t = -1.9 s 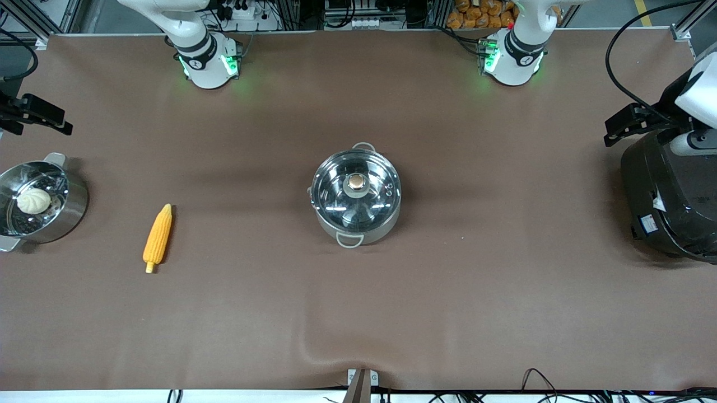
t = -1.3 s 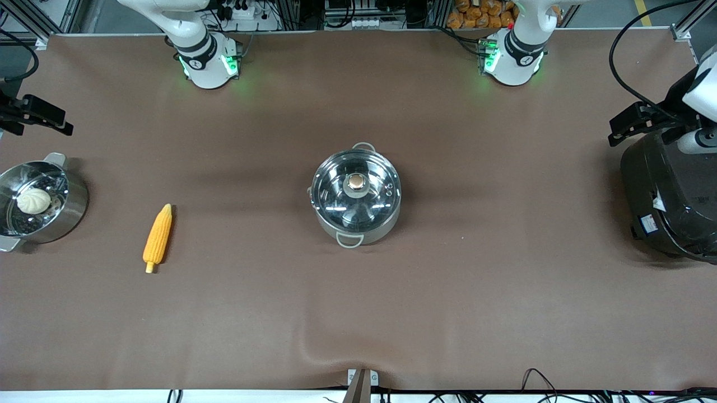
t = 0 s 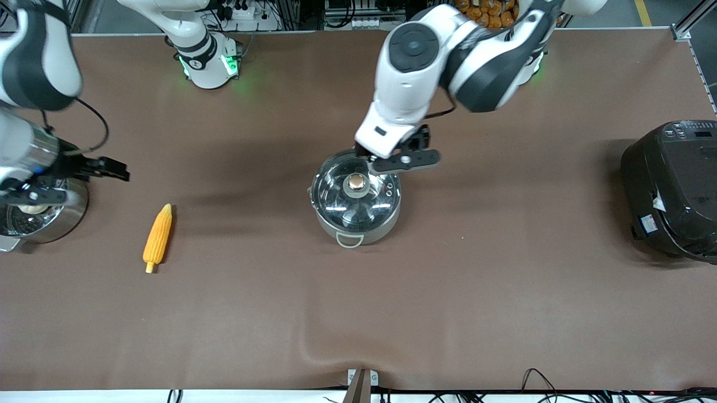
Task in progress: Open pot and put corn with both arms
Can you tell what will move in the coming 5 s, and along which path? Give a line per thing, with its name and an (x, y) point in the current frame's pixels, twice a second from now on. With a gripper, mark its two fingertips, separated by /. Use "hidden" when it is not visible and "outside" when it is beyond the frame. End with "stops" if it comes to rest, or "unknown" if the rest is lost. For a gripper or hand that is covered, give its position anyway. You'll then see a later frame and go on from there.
yellow corn cob: (158, 237) (158, 237) (158, 237) (158, 237) (158, 238) (167, 232) (206, 225) (271, 215) (326, 204) (344, 197) (348, 195)
glass pot lid with knob: (356, 189) (356, 189) (356, 189) (356, 189) (356, 189) (358, 191) (409, 188) (481, 188) (510, 193) (505, 194) (506, 197)
robot's left gripper: (369, 159)/(407, 153) (348, 176)/(383, 169) (340, 184)/(373, 176) (341, 188)/(370, 181) (343, 187)/(365, 182) (346, 188)/(364, 184) (385, 180)/(405, 175) (495, 181)/(516, 178) (507, 193)/(525, 191) (501, 192)/(518, 190) (502, 195)/(518, 193)
robot's right gripper: (89, 178)/(126, 177) (124, 211)/(156, 211) (141, 231)/(171, 231) (142, 233)/(170, 232) (152, 235)/(165, 235) (158, 229)/(170, 228) (190, 221)/(202, 221) (279, 205)/(291, 203) (314, 209)/(326, 206) (339, 186)/(351, 182) (337, 196)/(349, 193)

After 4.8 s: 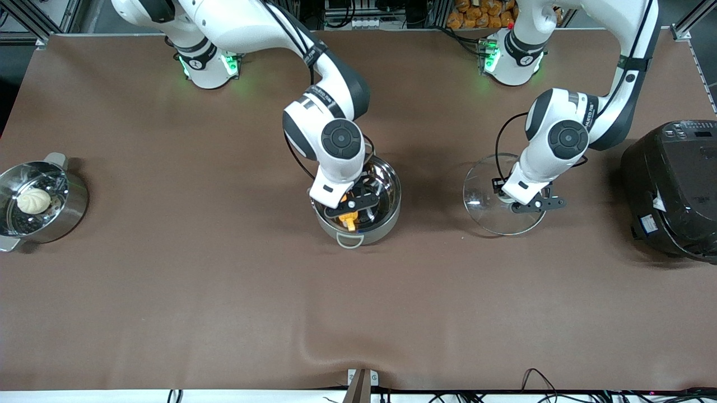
glass pot lid with knob: (505, 195) (506, 200) (508, 205) stops
robot's left gripper: (501, 193)/(517, 191) (503, 198)/(519, 195) (507, 205)/(522, 202) (505, 207)/(520, 205) (502, 215)/(532, 210) (544, 207)/(582, 201) (573, 164)/(620, 159) (579, 160)/(627, 155) (588, 160)/(637, 154) (591, 160)/(641, 154) (592, 151)/(643, 149)
robot's right gripper: (336, 192)/(347, 189) (338, 196)/(349, 193) (340, 188)/(355, 183) (327, 194)/(358, 187) (255, 214)/(290, 205) (149, 206)/(187, 201) (70, 164)/(112, 162) (52, 144)/(97, 139) (43, 145)/(88, 140) stops

